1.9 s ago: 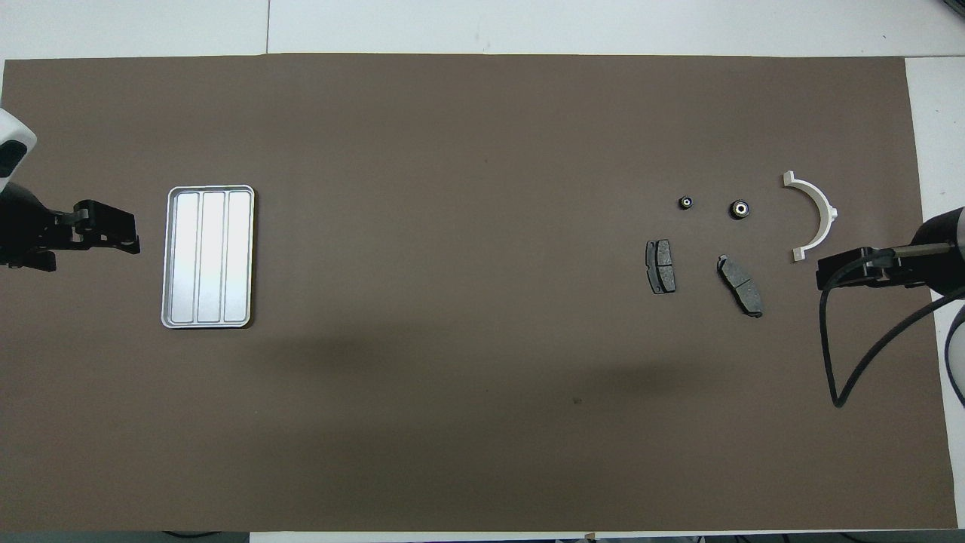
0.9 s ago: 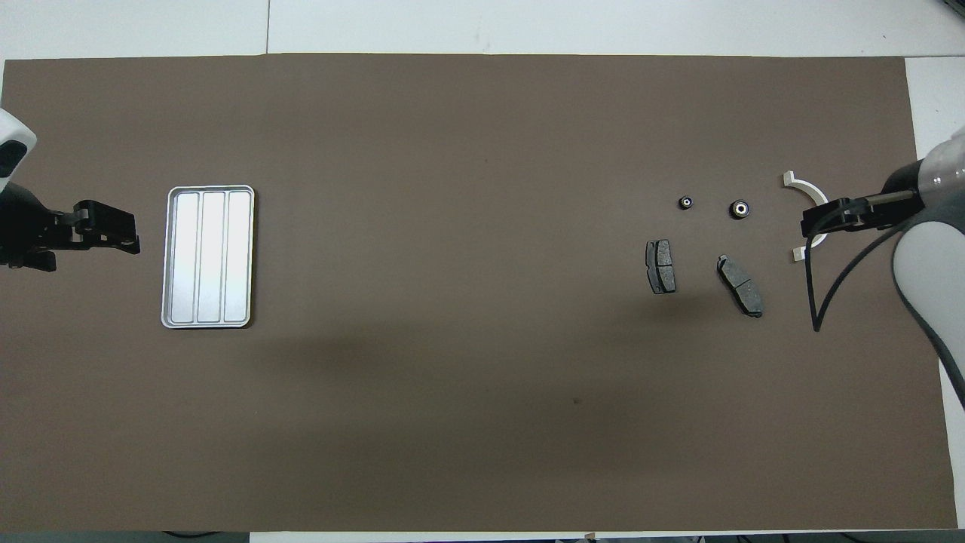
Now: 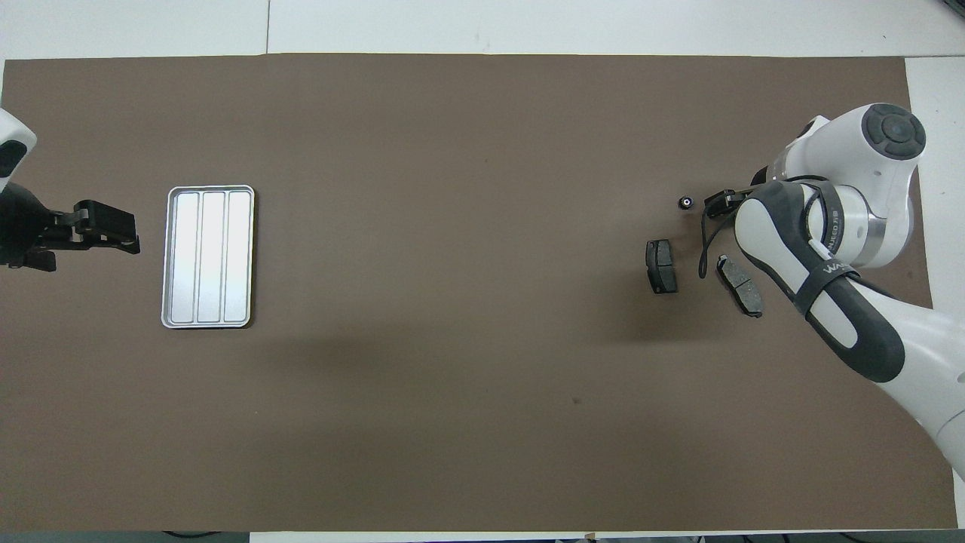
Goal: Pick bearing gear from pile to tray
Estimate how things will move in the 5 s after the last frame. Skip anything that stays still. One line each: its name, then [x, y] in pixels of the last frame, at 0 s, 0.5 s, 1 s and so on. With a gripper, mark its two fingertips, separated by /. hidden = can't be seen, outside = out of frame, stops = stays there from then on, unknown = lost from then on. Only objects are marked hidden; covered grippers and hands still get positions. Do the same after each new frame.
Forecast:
robot's left gripper: [128, 243]/[48, 261] [128, 243]/[48, 261] [128, 243]/[48, 261] [128, 243]/[48, 261] [128, 243]/[48, 261] [128, 243]/[48, 261] [128, 243]/[48, 261] [128, 243]/[48, 261] [129, 244]/[50, 261] [166, 243]/[87, 256] [304, 246]/[234, 266]
robot's right gripper: [756, 201]/[708, 207] [751, 201]/[715, 207] [761, 187]/[741, 191] [677, 174]/[652, 176] [497, 258]/[473, 258] [488, 274]/[467, 274] [481, 282]/[461, 282] [487, 286]/[468, 286] [540, 253]/[493, 249] [716, 170]/[653, 178] [736, 173]/[681, 184]

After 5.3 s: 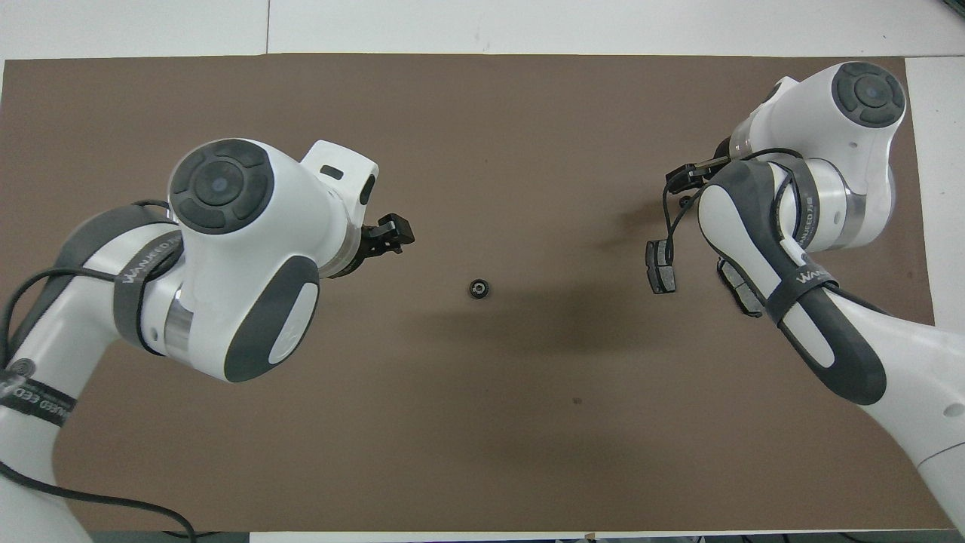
larger black bearing gear: [480, 288] [480, 288] hidden hidden hidden hidden hidden [209, 278] [220, 283] [220, 292] [218, 294]
robot's left gripper: [388, 242]/[328, 266] [483, 269]/[434, 291] [493, 268]/[446, 291] [489, 279]/[456, 296] [478, 280]/[462, 289] [396, 271]/[377, 280] [248, 285]/[226, 291] [205, 281]/[184, 284] [221, 285]/[202, 288] [222, 291]/[202, 294] [226, 289]/[196, 294]
robot's right gripper: [723, 173]/[671, 183] [715, 184]/[666, 193] [709, 191]/[660, 200] [700, 197]/[662, 205] [698, 187]/[685, 191] [705, 159]/[690, 163] [599, 195]/[583, 196] [478, 251]/[461, 249] [455, 260]/[440, 258] [455, 264]/[441, 263] [459, 270]/[446, 269]

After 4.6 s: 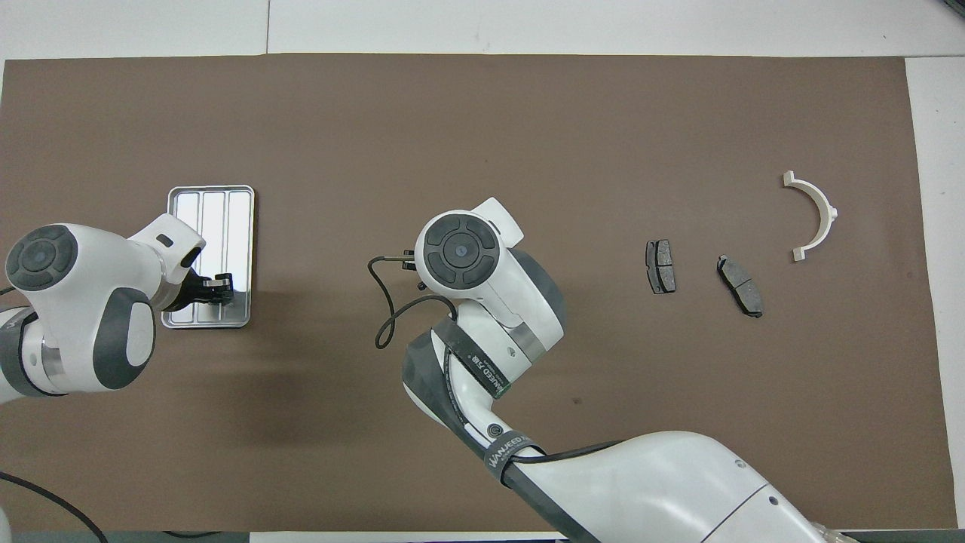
smaller black bearing gear: hidden hidden hidden [457, 270] [457, 270] hidden hidden hidden hidden hidden [229, 213]
robot's left gripper: [222, 291]/[202, 294] [228, 286]/[191, 292] [219, 254]/[180, 263] [294, 232]/[252, 251] [377, 238]/[335, 260] [464, 242]/[426, 266] [470, 254]/[437, 274] [462, 255]/[438, 270] [453, 260]/[442, 267] [396, 237]/[385, 244] [260, 222]/[246, 227]
robot's right gripper: [454, 264]/[441, 263] [460, 271]/[447, 270] [473, 266]/[440, 263] [560, 194]/[502, 194] [760, 149]/[698, 167] [850, 219]/[773, 231] [858, 242]/[781, 249] [864, 235]/[787, 241] stops

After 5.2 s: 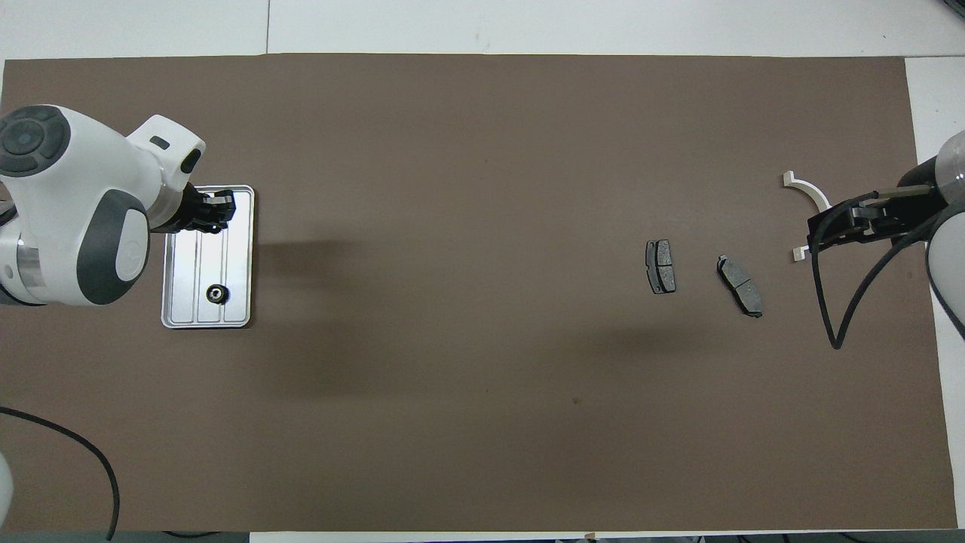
smaller black bearing gear: [229, 213] [219, 221] [210, 231] [211, 232] [211, 240] stops
robot's left gripper: [219, 220]/[205, 224] [209, 224]/[196, 227] [203, 232]/[191, 235] [208, 234]/[196, 238] [209, 235]/[197, 239] [211, 231]/[189, 237] [167, 220]/[142, 228] [120, 243]/[82, 254] [138, 238]/[67, 257] [127, 228]/[53, 247] [119, 227]/[42, 245]

